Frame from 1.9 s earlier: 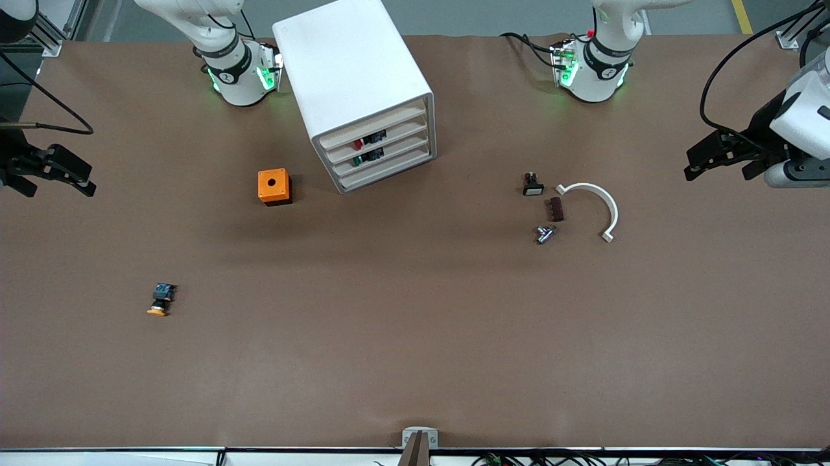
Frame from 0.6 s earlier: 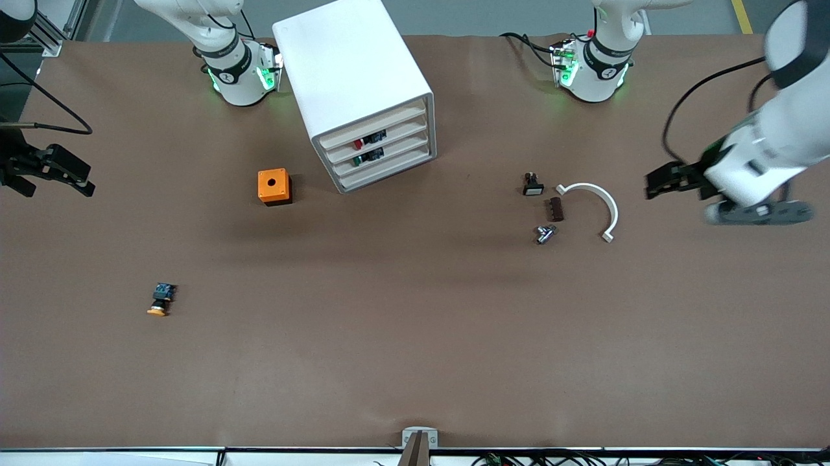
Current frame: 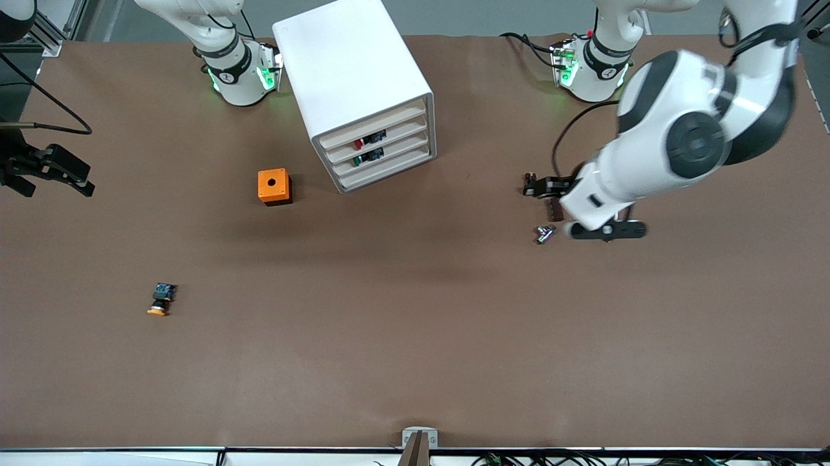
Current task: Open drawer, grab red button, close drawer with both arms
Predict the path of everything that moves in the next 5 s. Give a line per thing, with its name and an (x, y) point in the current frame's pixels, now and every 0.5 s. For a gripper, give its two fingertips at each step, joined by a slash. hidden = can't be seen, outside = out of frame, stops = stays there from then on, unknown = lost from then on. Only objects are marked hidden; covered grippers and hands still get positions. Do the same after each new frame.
robot's left gripper: (537, 194)/(580, 192) (474, 204)/(512, 193) (425, 227)/(452, 201) (404, 220)/(425, 188) (409, 189)/(425, 157) (414, 166)/(423, 139) (411, 151)/(416, 129) (408, 140)/(411, 125) (404, 128)/(406, 119) stops

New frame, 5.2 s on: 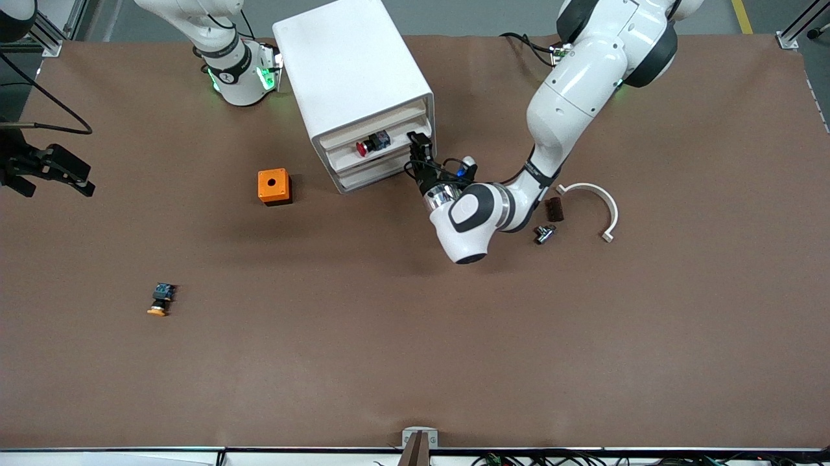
red push button: (372, 144) (386, 171) (391, 179) (392, 183) (393, 184) (393, 184) (393, 184) (393, 184) (390, 184) (383, 191) (334, 213)
white drawer: (368, 122) (381, 148) (385, 156) stops
robot's left gripper: (408, 132)/(408, 129) (420, 159)/(421, 155) (428, 179)/(429, 173) (429, 192)/(433, 174) (425, 207)/(441, 177) (430, 220)/(455, 192) (430, 240)/(460, 216) (440, 264)/(474, 245) (429, 254)/(464, 238) (429, 251)/(464, 235) (419, 236)/(453, 222)
robot's right gripper: (36, 192)/(91, 192) (56, 204)/(109, 202) (123, 220)/(170, 225) (193, 209)/(234, 225) (277, 182)/(310, 206) (342, 168)/(369, 194) (377, 161)/(400, 186) (383, 163)/(403, 188) (392, 171)/(401, 182) (386, 177)/(395, 188) (340, 198)/(352, 208)

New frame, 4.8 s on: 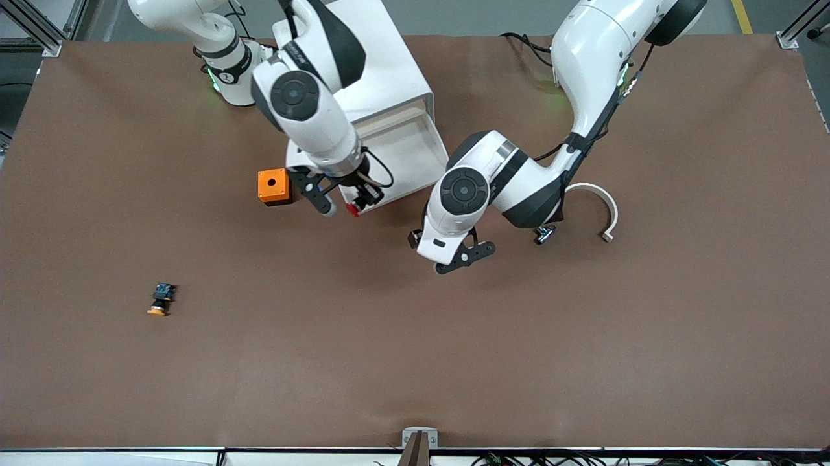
red push button: (363, 199) (285, 235) (219, 268) (200, 284) (192, 295) (193, 300) stops
white drawer: (388, 160) (388, 160) (388, 160) (383, 151) (377, 139) (370, 125) (366, 116) stops
robot's left gripper: (422, 240)/(456, 226) (413, 229)/(448, 215) (397, 209)/(431, 195) (391, 199)/(425, 187) (381, 180)/(414, 167) (372, 165)/(402, 149) (366, 155)/(396, 138) (369, 161)/(398, 143) (397, 185)/(432, 170) (480, 186)/(521, 177) (549, 176)/(592, 169)
robot's right gripper: (365, 187)/(375, 199) (286, 221)/(300, 229) (213, 257)/(228, 261) (190, 282)/(205, 284) (185, 287)/(199, 289) (183, 294)/(198, 296) (166, 299)/(199, 304) (135, 291)/(172, 295) (111, 252)/(154, 255) (93, 215)/(140, 217) (54, 197)/(105, 201)

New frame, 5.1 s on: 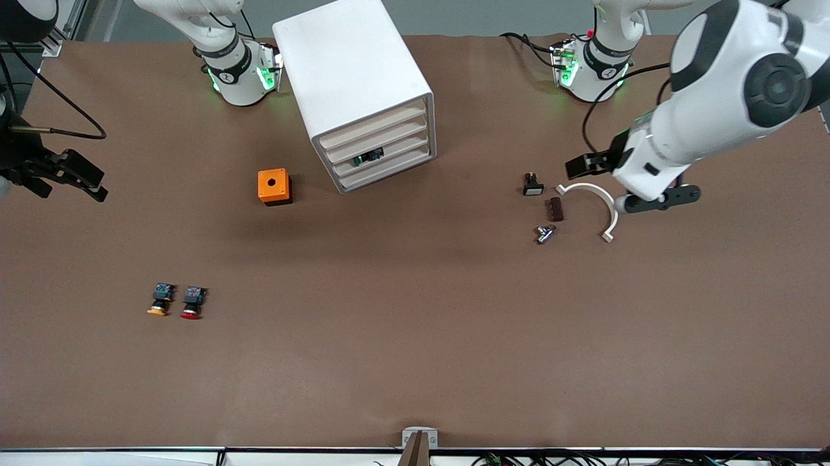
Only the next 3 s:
robot's left gripper: (566, 174)/(609, 167) (622, 175)/(664, 166) (648, 171)/(693, 161) (691, 165)/(743, 161) (698, 172)/(751, 169) (688, 178)/(742, 177) (694, 179)/(748, 177)

